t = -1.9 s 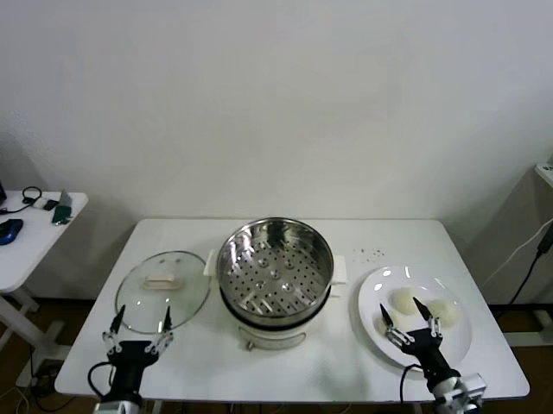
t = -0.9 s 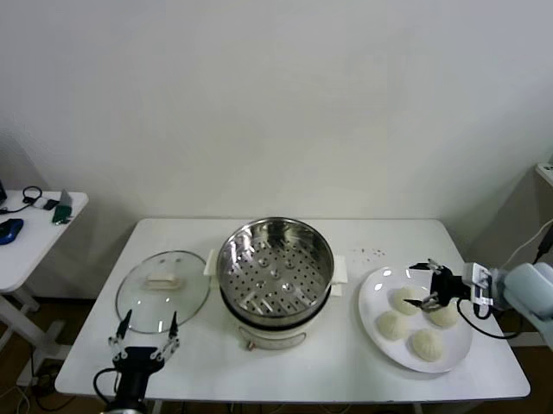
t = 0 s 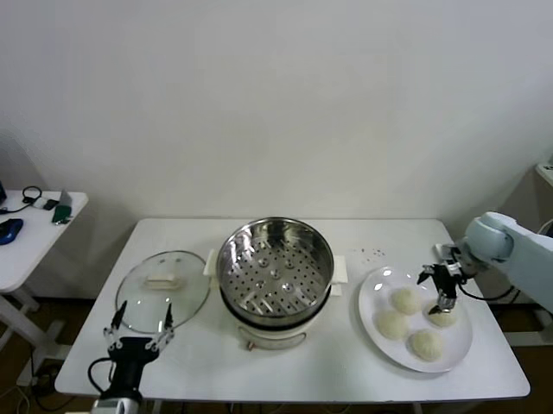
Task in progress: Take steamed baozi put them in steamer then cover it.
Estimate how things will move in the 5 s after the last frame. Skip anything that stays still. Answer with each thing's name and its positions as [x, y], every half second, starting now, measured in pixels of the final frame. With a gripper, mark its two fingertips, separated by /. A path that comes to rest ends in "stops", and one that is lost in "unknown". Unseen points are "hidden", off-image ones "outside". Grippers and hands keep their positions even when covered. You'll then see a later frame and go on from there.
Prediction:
white baozi: [407, 300] [407, 300] [405, 300] [403, 282] [385, 268] [344, 258] [303, 248] [279, 242] [277, 243] stops
robot's left gripper: [126, 304]/[169, 306] [123, 302]/[166, 303] [121, 302]/[165, 303] [122, 301]/[165, 303] [122, 302]/[165, 303] [122, 303]/[166, 303] [119, 302]/[163, 302] stops
robot's right gripper: [417, 284]/[428, 314] [407, 287]/[419, 316] [403, 290]/[415, 316] [400, 283]/[412, 308] [374, 230]/[394, 250] [315, 208]/[345, 217] [273, 230]/[303, 230] [264, 252]/[293, 248] [262, 254]/[293, 250] [262, 243]/[294, 241] [302, 215]/[332, 231]

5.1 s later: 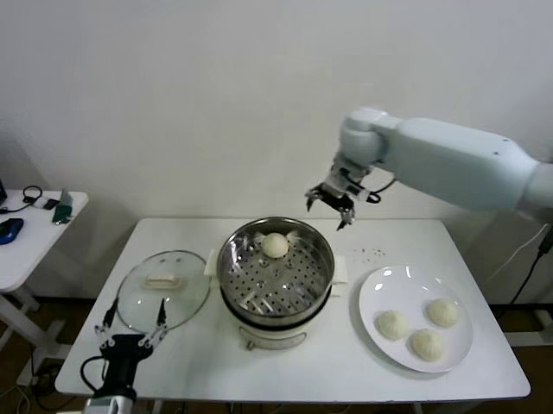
white baozi: [392, 325] [392, 325] [392, 325] [392, 325] [392, 324] [388, 297] [366, 250] [308, 223] [266, 250] [257, 263] [253, 272]
robot's left gripper: [117, 301]/[161, 302] [119, 305]/[163, 305] [120, 308]/[163, 309] [122, 308]/[165, 309] [122, 308]/[165, 309] [123, 306]/[166, 307] [135, 303]/[178, 305] [140, 306]/[182, 309] [138, 306]/[180, 308] [136, 307]/[178, 310] [134, 309]/[175, 310]
robot's right gripper: [320, 214]/[346, 236] [380, 265]/[395, 297] [395, 305]/[407, 338] [393, 310]/[402, 342] [388, 313]/[396, 340] [389, 294]/[395, 320] [366, 226]/[371, 250] [304, 209]/[308, 235] [259, 243]/[264, 268] [248, 264]/[254, 289] [250, 262]/[258, 292]

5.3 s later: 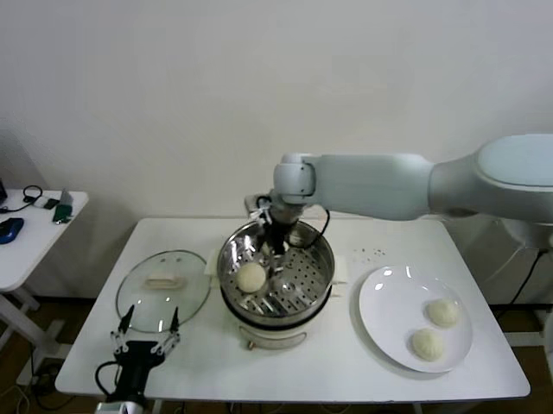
white baozi: [427, 344] [427, 344] [427, 344] [427, 344] [427, 344] [426, 343] [422, 336] [377, 284] [333, 232] [303, 254] [281, 289]
robot's left gripper: [133, 309]/[175, 310] [132, 305]/[174, 307] [131, 308]/[173, 309] [132, 310]/[174, 310] [132, 312]/[174, 312] [133, 312]/[174, 312] [129, 312]/[171, 312] [130, 311]/[172, 312] [132, 312]/[173, 313] [131, 315]/[172, 316] [127, 319]/[168, 319]
robot's right gripper: [264, 248]/[274, 277] [336, 238]/[351, 269] [396, 281]/[411, 315] [420, 319]/[437, 354] [427, 327]/[443, 362] [417, 329]/[433, 362] [414, 325]/[428, 352] [386, 260]/[408, 281] [323, 219]/[353, 229] [279, 261]/[310, 263] [270, 294]/[301, 292]

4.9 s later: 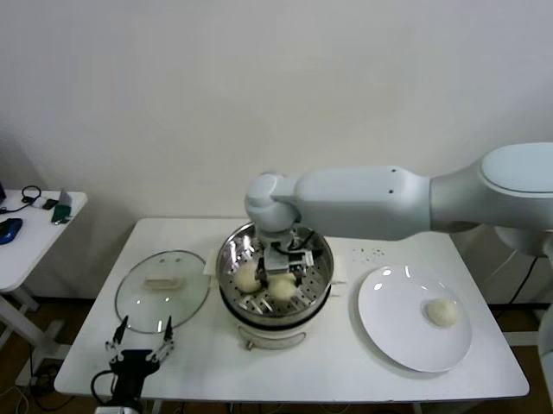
white baozi: [442, 312] [442, 312] [442, 312] [442, 312] [442, 312] [442, 312] [443, 312] [443, 310] [425, 285] [377, 240] [334, 229]
robot's left gripper: [128, 319]/[169, 319] [126, 319]/[168, 319] [126, 317]/[168, 316] [125, 313]/[166, 313] [124, 313]/[165, 312] [128, 313]/[169, 312] [127, 314]/[168, 313] [127, 313]/[168, 312] [129, 314]/[170, 312] [137, 307]/[178, 306] [138, 304]/[179, 304]
robot's right gripper: [270, 290]/[301, 288] [267, 301]/[302, 298] [273, 272]/[310, 273] [321, 223]/[349, 245] [387, 239]/[402, 268] [429, 282]/[442, 313] [438, 297]/[452, 328] [438, 301]/[450, 329] [427, 283]/[436, 309] [377, 224]/[382, 249] [322, 218]/[327, 244]

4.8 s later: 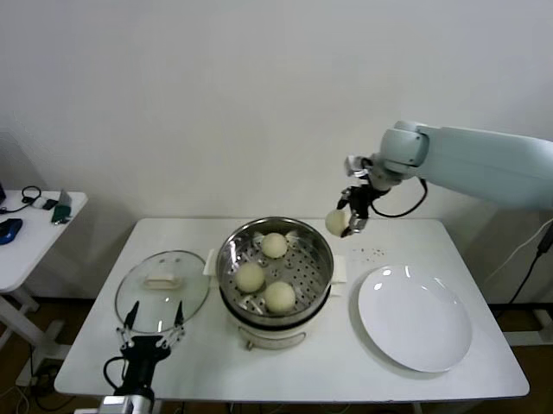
white baozi: [339, 223] [327, 239] [316, 256] [307, 270] stops
robot's left gripper: [138, 305]/[179, 304] [137, 304]/[178, 304] [136, 304]/[177, 304] [134, 303]/[175, 303] [129, 301]/[171, 301] [126, 296]/[168, 296] [124, 290]/[167, 298] [148, 278]/[169, 299] [157, 268]/[162, 290] [156, 262]/[157, 284] [155, 254]/[158, 275]
robot's right gripper: [341, 213]/[346, 239] [309, 232]/[315, 257] [308, 253]/[315, 279] [305, 255]/[313, 284] [303, 227]/[311, 258] [305, 176]/[296, 209] [362, 153]/[335, 173] [426, 194]/[393, 202] [456, 242]/[421, 247] [467, 258]/[430, 262] [467, 265]/[430, 269]

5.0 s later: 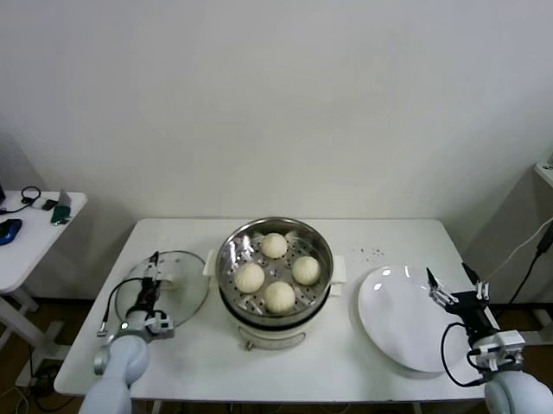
glass lid with white handle: [162, 292] [158, 289] [141, 282] [120, 270] [140, 251] [208, 245] [263, 253] [277, 263] [275, 265] stops
robot's left gripper: [155, 254]/[158, 275] [157, 260]/[159, 270] [147, 258]/[147, 260] [113, 245]/[115, 247] [117, 219]/[118, 222] [197, 209]/[198, 211] [256, 217]/[256, 220] [272, 228]/[273, 230] [270, 234]/[271, 236] [269, 233]/[269, 236] [267, 235]/[267, 240]
robot's right gripper: [467, 265]/[430, 269] [464, 265]/[427, 270] [461, 262]/[425, 267] [459, 257]/[424, 263] [445, 257]/[411, 265] [437, 262]/[404, 269] [437, 262]/[403, 268] [434, 262]/[401, 268] [432, 261]/[399, 268] stops

